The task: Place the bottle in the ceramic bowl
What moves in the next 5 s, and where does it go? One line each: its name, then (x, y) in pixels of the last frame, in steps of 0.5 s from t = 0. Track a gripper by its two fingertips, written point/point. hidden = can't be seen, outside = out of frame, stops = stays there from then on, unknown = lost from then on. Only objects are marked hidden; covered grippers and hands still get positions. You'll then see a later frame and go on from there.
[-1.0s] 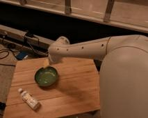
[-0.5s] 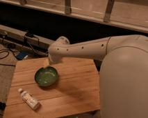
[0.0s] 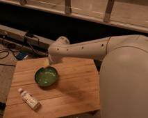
robot's right gripper: (45, 67)/(60, 62) (45, 67)/(60, 62) (44, 69)/(58, 62) (43, 71)/(57, 61) (35, 74)/(48, 62) (28, 85)/(43, 72) (27, 88)/(42, 75) (26, 94)/(40, 80) (21, 106)/(36, 90) (19, 110)/(35, 94) (19, 110)/(35, 94)

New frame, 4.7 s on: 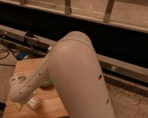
small white plastic bottle: (29, 99) (29, 99) (29, 99) (30, 99) (29, 99) (29, 97) (33, 87) (38, 79) (47, 71) (49, 69) (50, 71)
robot's right gripper: (20, 110)/(35, 94) (20, 110)/(35, 94) (22, 110)/(36, 94) (24, 110)/(36, 98) (29, 105)/(32, 101) (29, 103)/(30, 102) (29, 94)/(30, 93) (42, 79)/(42, 78) (50, 71)/(51, 70) (48, 73)/(53, 68) (45, 76)/(56, 65)

